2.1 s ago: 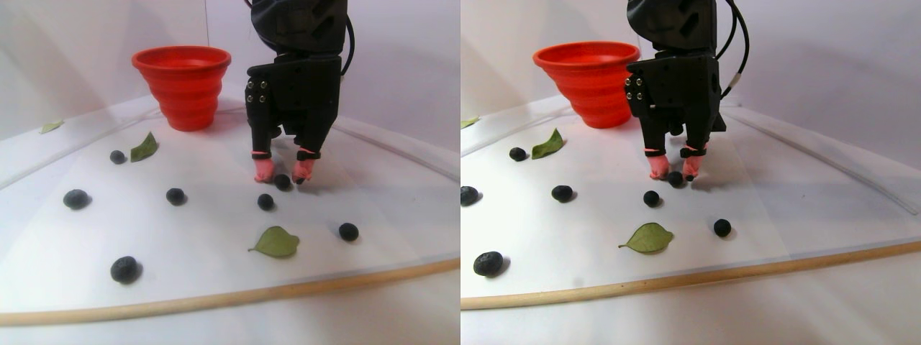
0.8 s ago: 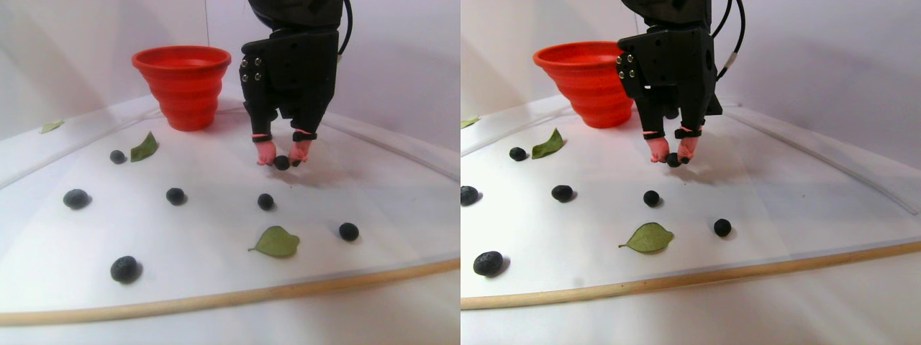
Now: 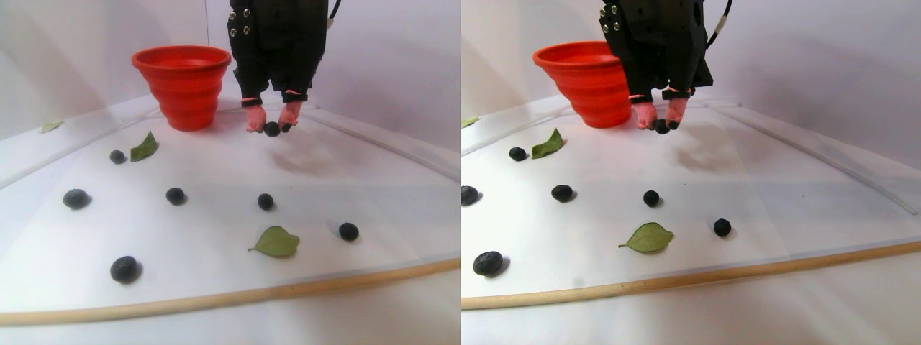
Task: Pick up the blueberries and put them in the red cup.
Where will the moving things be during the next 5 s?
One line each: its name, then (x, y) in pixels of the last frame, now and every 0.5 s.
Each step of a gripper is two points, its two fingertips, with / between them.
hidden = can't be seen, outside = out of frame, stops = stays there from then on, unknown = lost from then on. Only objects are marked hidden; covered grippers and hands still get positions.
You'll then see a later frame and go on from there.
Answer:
blueberry: (272, 129) (258, 103) (239, 80) (236, 64) (232, 48) (218, 37) (207, 30) hidden hidden hidden hidden
black gripper with pink fingertips: (258, 131)/(285, 128) (242, 105)/(271, 102) (223, 80)/(250, 78) (221, 65)/(248, 61) (219, 49)/(245, 45) (205, 37)/(230, 35) (192, 34)/(217, 34) (195, 40)/(220, 41) (210, 37)/(238, 35) (225, 37)/(256, 33) (243, 53)/(278, 47)

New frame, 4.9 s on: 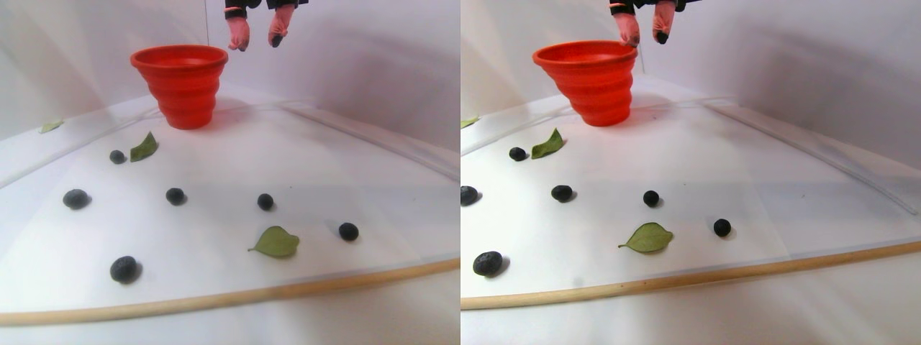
black gripper with pink fingertips: (240, 49)/(275, 43) (253, 69)/(292, 63) (251, 91)/(296, 86) (250, 115)/(297, 112) (250, 145)/(300, 145) (254, 168)/(302, 169) (258, 183)/(303, 184) (256, 190)/(299, 191) (250, 197)/(291, 199) (245, 201)/(285, 204) (244, 201)/(282, 203)

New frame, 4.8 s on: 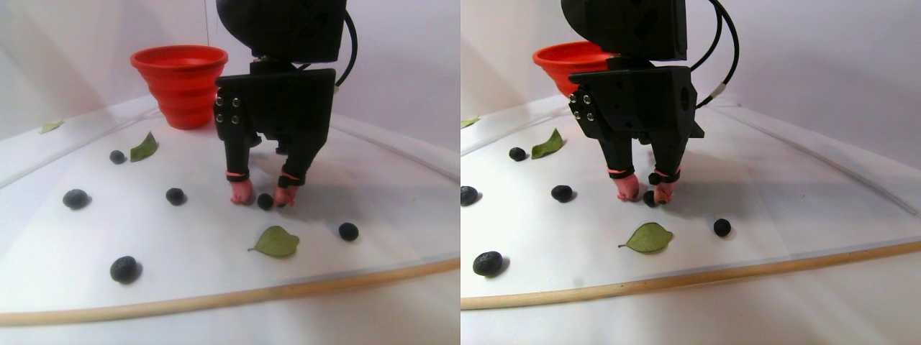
blueberry: (265, 201) (265, 201) (265, 195) (265, 189) (255, 175) (244, 155) (233, 125) (222, 94) (213, 72) (206, 54) (203, 42)
black gripper with pink fingertips: (243, 201)/(282, 203) (245, 201)/(281, 203) (248, 196)/(280, 197) (251, 191)/(279, 191) (242, 176)/(271, 177) (229, 156)/(259, 158) (218, 126)/(247, 126) (206, 96)/(235, 95) (199, 74)/(227, 72) (194, 55)/(220, 54) (189, 42)/(214, 41)

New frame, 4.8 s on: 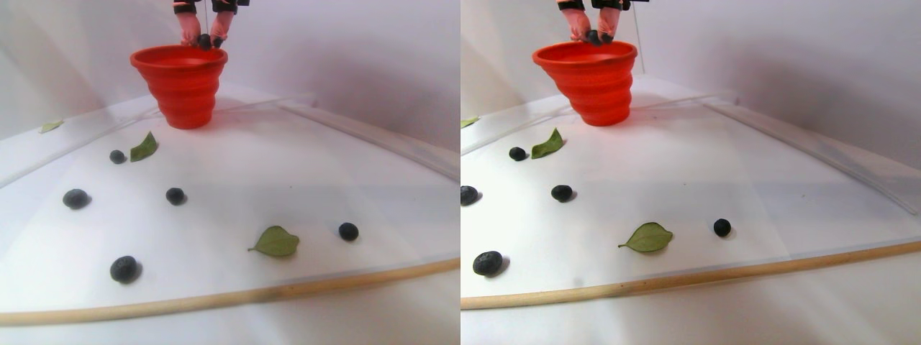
black gripper with pink fingertips: (191, 43)/(216, 42) (186, 40)/(211, 39) (180, 36)/(207, 37) (181, 34)/(209, 34) (208, 36)/(238, 34) (235, 38)/(267, 33) (263, 45)/(299, 38) (295, 72)/(339, 61) (317, 105)/(366, 94) (332, 145)/(382, 133) (343, 188)/(391, 180)

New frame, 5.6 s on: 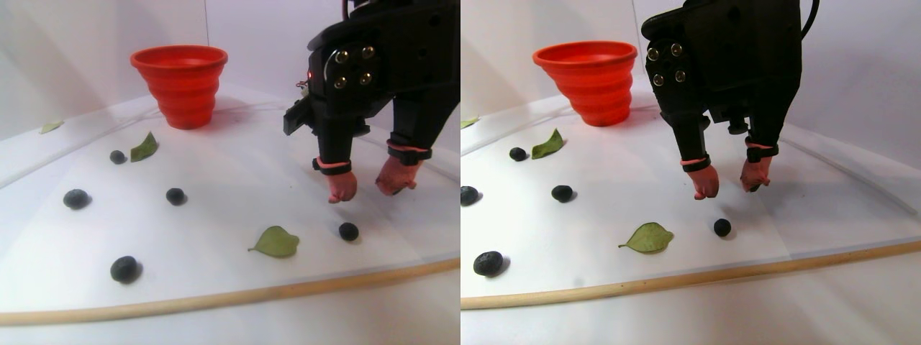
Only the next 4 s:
black gripper with pink fingertips: (343, 200)/(390, 191) (335, 212)/(381, 204) (327, 223)/(373, 217) (325, 232)/(372, 225) (327, 240)/(373, 233) (327, 244)/(372, 237) (327, 244)/(371, 237) (327, 245)/(369, 238) (328, 246)/(363, 240)

